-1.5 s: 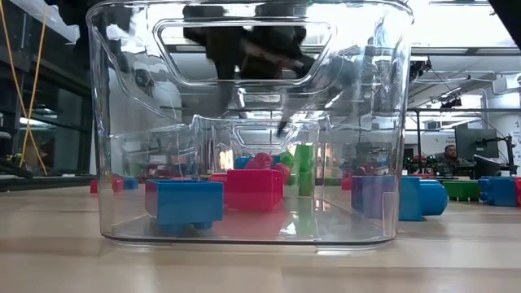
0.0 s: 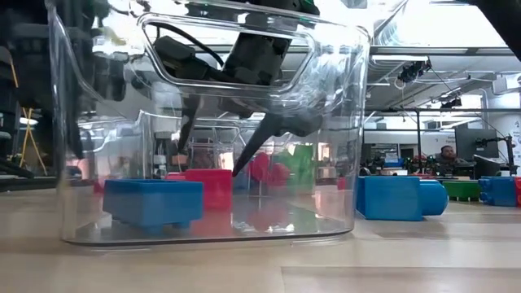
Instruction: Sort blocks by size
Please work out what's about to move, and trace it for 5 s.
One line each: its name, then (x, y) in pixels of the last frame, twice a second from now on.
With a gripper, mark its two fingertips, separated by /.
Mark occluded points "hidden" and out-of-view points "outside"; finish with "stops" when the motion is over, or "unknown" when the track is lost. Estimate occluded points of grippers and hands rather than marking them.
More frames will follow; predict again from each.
clear plastic bin: (210, 120) (225, 122) (239, 124) (254, 126) (259, 126) (263, 126) (266, 126) (266, 126) (266, 126) (314, 113) (316, 129)
small blue block: (153, 203) (176, 202) (200, 200) (223, 199) (230, 200) (236, 201) (240, 201) (240, 201) (240, 201) (305, 175) (338, 188)
large red block: (199, 189) (209, 189) (220, 189) (230, 190) (236, 190) (243, 190) (247, 190) (247, 190) (247, 190) (258, 171) (264, 178)
large blue block: (400, 198) (400, 198) (400, 198) (400, 198) (401, 198) (403, 198) (404, 198) (404, 198) (404, 198) (424, 198) (435, 197)
robot's left gripper: (82, 169)/(82, 142) (122, 183)/(115, 162) (146, 183)/(146, 169) (145, 186)/(146, 173) (139, 190)/(138, 179) (139, 190)/(138, 179) (137, 191)/(139, 178) stops
robot's right gripper: (184, 153)/(233, 174) (185, 153)/(234, 175) (183, 154)/(230, 175) (139, 119)/(184, 152) (231, 112)/(272, 127) (232, 148)/(257, 156) (212, 141)/(239, 152) (206, 135)/(252, 157) (218, 150)/(256, 159) (246, 185)/(280, 181) (252, 187)/(281, 184)

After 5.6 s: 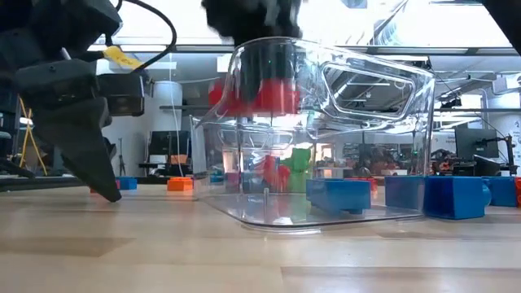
clear plastic bin: (314, 135) (314, 135) (314, 135) (314, 135) (314, 135) (323, 136) (310, 136) (299, 137) (292, 137) (282, 137) (278, 137)
small blue block: (338, 196) (338, 196) (338, 196) (338, 196) (338, 196) (341, 196) (319, 196) (304, 196) (299, 196) (289, 197) (286, 197)
large red block: (255, 97) (261, 95) (272, 141) (274, 149) (276, 158) (277, 160) stops
robot's left gripper: (110, 205)/(104, 189) (149, 110)/(147, 68) (160, 88)/(165, 53) (119, 151)/(119, 117) (141, 198)/(147, 178) (184, 182)/(198, 163) (211, 162)/(225, 143) (180, 186)/(189, 168) (180, 184)/(192, 167) (172, 186)/(182, 175) (147, 157)/(152, 134)
robot's right gripper: (249, 101)/(268, 110) (251, 118)/(271, 118) (255, 126)/(285, 128) (332, 70)/(350, 76) (394, 134)/(417, 139) (397, 125)/(399, 127) (384, 140)/(384, 140) (414, 134)/(414, 134) (347, 138)/(347, 138) (369, 120)/(369, 120) (429, 113)/(449, 126)

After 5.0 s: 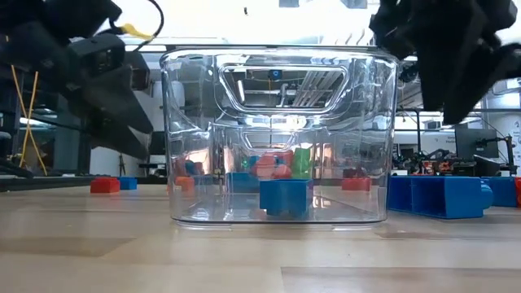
clear plastic bin: (278, 137) (278, 137) (259, 137) (250, 137) stops
small blue block: (286, 197) (286, 197) (269, 197) (262, 197) stops
large blue block: (438, 197) (438, 197) (429, 198) (443, 195) (433, 135) (280, 84) (246, 156) (243, 163) stops
robot's left gripper: (147, 157)/(152, 134) (147, 156)/(152, 133) (147, 156)/(152, 133) (146, 157)/(151, 135) (147, 156)/(152, 134) (169, 69)/(172, 36) (153, 72)/(160, 45) outside outside outside outside
robot's right gripper: (429, 113)/(449, 126) (424, 167)/(465, 178) (409, 202)/(454, 206) (445, 214)/(474, 204) (435, 146)/(457, 140) (271, 96)/(291, 112) (252, 98)/(272, 120) (294, 65)/(315, 87) (312, 77)/(333, 93) (315, 79)/(335, 95) (317, 73)/(337, 91)

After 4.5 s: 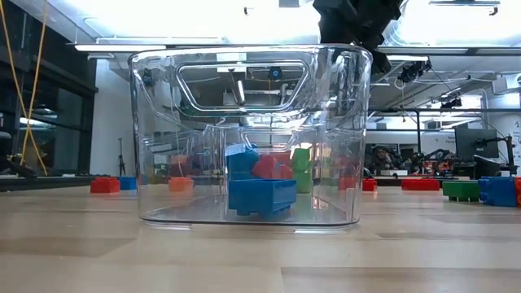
small blue block: hidden hidden (234, 66) (236, 141) (237, 191) stops
small blue block: (186, 181) (186, 181) (186, 181) (186, 181) (186, 181) (186, 181) (186, 181) (184, 181) (184, 148) (184, 107) (225, 46)
robot's left gripper: outside outside (236, 32)/(236, 21) (258, 91)/(261, 73) (188, 130)/(205, 121) (189, 170)/(200, 168) (186, 175)/(189, 178) (182, 178)/(183, 181) (182, 180)/(182, 180) (206, 92)/(206, 89) (237, 59)/(233, 44)
robot's right gripper: (315, 79)/(335, 95) (317, 73)/(337, 91) (324, 38)/(346, 65) (326, 36)/(350, 63) stops

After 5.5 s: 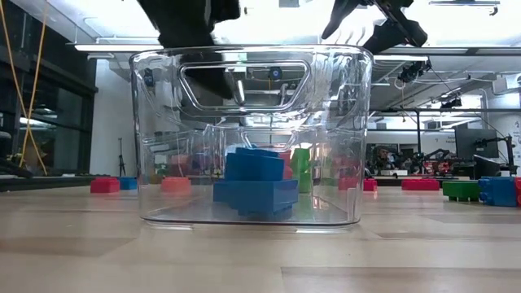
small red-orange block: (176, 185) (175, 185) (174, 185) (181, 142) (200, 35) (233, 118) hidden hidden hidden hidden hidden
small red block: (359, 184) (359, 184) (359, 184) (359, 184) (359, 184) (359, 184) (359, 184) (359, 184) (355, 162) (344, 107) (312, 100)
robot's left gripper: (231, 99)/(226, 76) (161, 152)/(181, 141) (163, 183)/(185, 180) (175, 186)/(181, 186) (211, 38)/(210, 28) (248, 83)/(247, 62) (220, 13)/outside (188, 4)/outside (199, 6)/outside outside (211, 17)/outside
robot's right gripper: (324, 40)/(351, 64) (325, 41)/(351, 64) (324, 41)/(351, 64) (324, 41)/(351, 64) (331, 48)/(357, 68) (338, 62)/(366, 78) (345, 134)/(366, 135) (352, 181)/(365, 178) (352, 196)/(363, 192) (359, 139)/(363, 140) (291, 50)/(292, 66)

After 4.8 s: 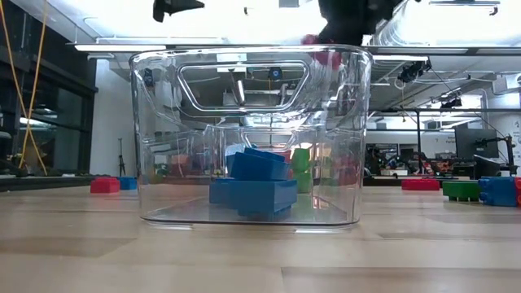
small red block: (322, 51) (297, 173) (301, 186) stops
small green block: (462, 190) (462, 190) (462, 190) (462, 190) (465, 190) (409, 134) (332, 150) (311, 179) (317, 188) stops
small blue block: (126, 183) (126, 183) (126, 183) (126, 183) (126, 183) (126, 183) (126, 183) (126, 183) (126, 183) (140, 173) (158, 160)
robot's left gripper: (205, 5)/outside (214, 19)/outside (212, 24)/(222, 0) (212, 24)/(222, 0) (212, 27)/(222, 4) (210, 22)/outside (215, 21)/outside (195, 63)/(209, 42) (113, 163)/(143, 161) (112, 186)/(142, 186) (128, 187)/(137, 187)
robot's right gripper: (315, 51)/(317, 64) (278, 77)/(284, 113) (406, 123)/(420, 132) (437, 182)/(482, 185) (447, 205)/(493, 205) (399, 147)/(412, 149) (290, 78)/(295, 96) (295, 74)/(306, 90) (309, 96)/(325, 104) stops

